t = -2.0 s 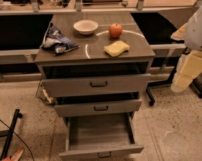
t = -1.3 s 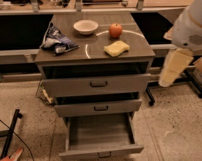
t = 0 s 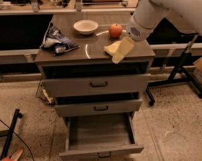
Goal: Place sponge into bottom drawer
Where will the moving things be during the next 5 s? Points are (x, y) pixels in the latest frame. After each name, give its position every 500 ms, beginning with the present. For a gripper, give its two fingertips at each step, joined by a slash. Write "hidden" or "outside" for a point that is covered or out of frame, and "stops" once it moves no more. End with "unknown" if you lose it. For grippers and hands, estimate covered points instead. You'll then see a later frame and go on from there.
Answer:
yellow sponge: (117, 48) (117, 48) (117, 48) (117, 48) (117, 48) (117, 48) (117, 48) (118, 48) (118, 47) (119, 46) (122, 42)
robot gripper: (115, 62)/(128, 28) (112, 58)/(126, 27) (105, 48)/(122, 23) (98, 45)/(116, 23) (96, 48)/(113, 30) (98, 50)/(115, 31) (103, 51)/(119, 34) (106, 51)/(118, 38) (108, 51)/(113, 45) (110, 49)/(114, 44) (113, 45)/(117, 39)

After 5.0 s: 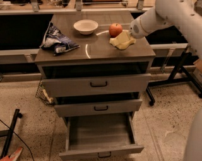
yellow sponge: (122, 42) (129, 42) (130, 43) (131, 48) (137, 62) (134, 68) (131, 78) (130, 80) (128, 87) (127, 97) (126, 107)
robot gripper: (113, 45)/(117, 39) (119, 45)/(123, 39) (120, 46)/(124, 40) (121, 51)/(125, 46) (127, 65)/(131, 59) (124, 72)/(129, 66) (122, 82)/(126, 76) (121, 85)/(125, 78) (120, 92)/(124, 86) (120, 101)/(123, 95) (119, 110)/(122, 105)

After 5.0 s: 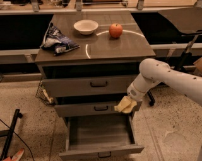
yellow sponge: (126, 107) (124, 108) (121, 112) (119, 117) (120, 122) (119, 126) (118, 126) (115, 129) (113, 130) (112, 130) (111, 130)
robot gripper: (119, 110)/(122, 105) (117, 111)/(120, 106) (115, 115)/(118, 110) (113, 120)/(116, 116) (115, 125)/(117, 120) (115, 129)/(116, 124) (114, 130)/(115, 125) (112, 132)/(112, 127) (110, 134)/(110, 128) (109, 134)/(108, 128) (108, 135)/(107, 128)

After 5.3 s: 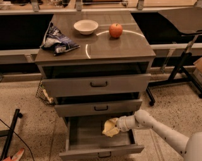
yellow sponge: (110, 129) (109, 129) (108, 129) (108, 129) (108, 129) (108, 130) (108, 130) (111, 133) (112, 135) stops
robot gripper: (107, 135)/(106, 128) (106, 135)/(105, 128) (105, 135)/(104, 129) (104, 135)/(104, 129) (105, 135)/(104, 129) (106, 136)/(105, 130) (106, 136)/(105, 129) (108, 139)/(109, 121) (112, 138)/(114, 118) (118, 136)/(122, 117) (123, 135)/(130, 116)

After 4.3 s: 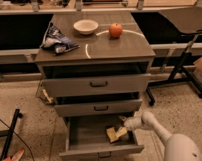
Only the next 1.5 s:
robot gripper: (116, 136)/(119, 117) (121, 135)/(127, 116) (126, 136)/(134, 117) (130, 137)/(140, 117)

